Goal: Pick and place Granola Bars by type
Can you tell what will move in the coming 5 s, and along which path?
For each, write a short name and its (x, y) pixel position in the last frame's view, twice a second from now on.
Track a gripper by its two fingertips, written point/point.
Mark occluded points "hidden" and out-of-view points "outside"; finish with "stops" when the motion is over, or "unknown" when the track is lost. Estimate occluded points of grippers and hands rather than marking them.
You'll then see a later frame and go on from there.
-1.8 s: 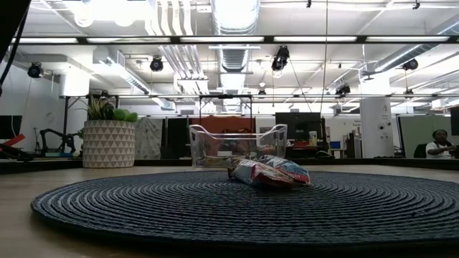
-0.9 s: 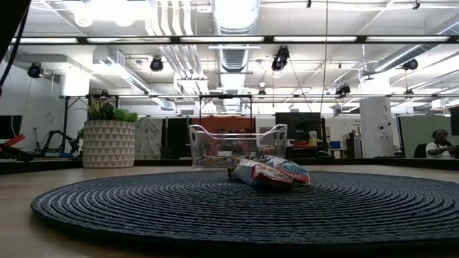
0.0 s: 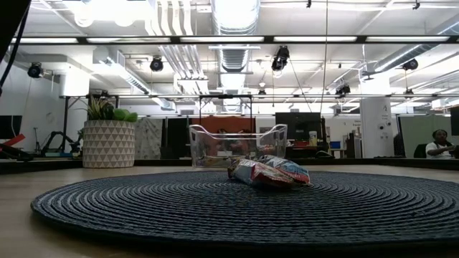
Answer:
robot's left gripper: outside outside outside outside (230, 4)/outside (229, 55)/(208, 50) (264, 77)/(242, 82) (259, 97)/(239, 99) (258, 124)/(236, 126) (249, 141)/(223, 145) (249, 155)/(222, 160)

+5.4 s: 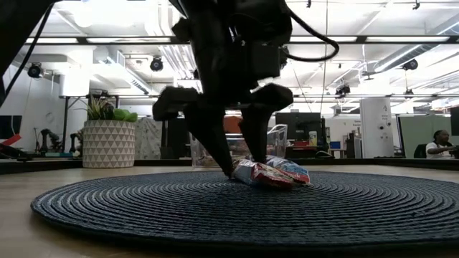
red and white wrapped granola bar: (261, 174) (260, 172) (260, 169) (268, 112) (244, 39) hidden (63, 11) hidden hidden hidden hidden
robot's left gripper: (249, 155)/(223, 161) (253, 166)/(229, 173) (240, 163)/(230, 165) (252, 121)/(246, 121) (216, 58)/(212, 56) outside (35, 5)/outside outside outside outside outside

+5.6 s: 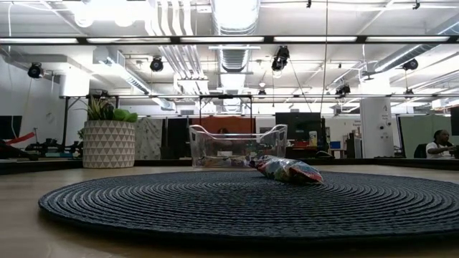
robot's left gripper: outside outside outside outside outside outside outside outside outside (146, 17)/(146, 17) (125, 10)/(125, 10)
robot's right gripper: outside outside outside outside outside outside outside outside outside outside outside/(279, 1)

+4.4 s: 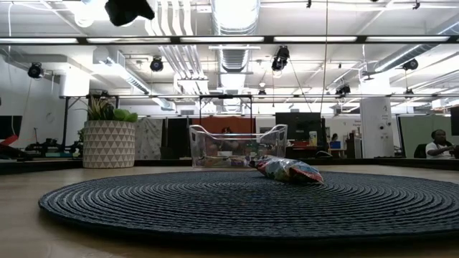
blue and red wrapped granola bar: (287, 169) (287, 169) (287, 169) (287, 169) (287, 169) (287, 169) (287, 169) (288, 170) (287, 170) (285, 168) (282, 157)
round dark woven placemat: (263, 202) (263, 202) (263, 202) (263, 202) (263, 202) (263, 202) (263, 202) (263, 202) (263, 202) (258, 204) (248, 207)
robot's left gripper: (150, 14)/(150, 14) (129, 11)/(129, 11) (122, 11)/(122, 11) (120, 13)/(120, 13) stops
robot's right gripper: outside outside (267, 28)/(279, 45) (257, 80)/(282, 96) (260, 137)/(285, 143) (267, 162)/(292, 164) (260, 162)/(286, 165) (265, 171)/(290, 172) (258, 177)/(284, 179) (262, 183)/(283, 184) (270, 184)/(277, 184)

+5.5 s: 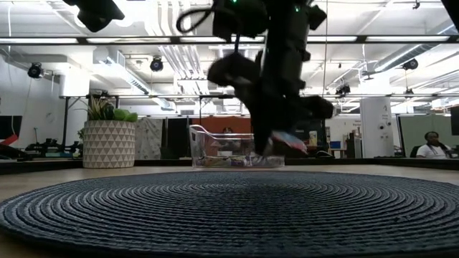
blue and red wrapped granola bar: (278, 145) (220, 86) (185, 55) (156, 23) (140, 2) hidden hidden hidden hidden hidden hidden
robot's left gripper: (121, 15)/(121, 15) (120, 15)/(120, 15) (121, 17)/(121, 17) (121, 17)/(121, 17) (124, 20)/(124, 20) (124, 21)/(124, 21) (121, 22)/(121, 22) (111, 11)/(111, 11) (111, 11)/(111, 11) (115, 11)/(115, 11) (127, 3)/(127, 3)
robot's right gripper: (261, 157)/(268, 159) (204, 93)/(210, 97) (175, 67)/(180, 72) (150, 37)/(154, 43) outside outside outside outside outside outside outside

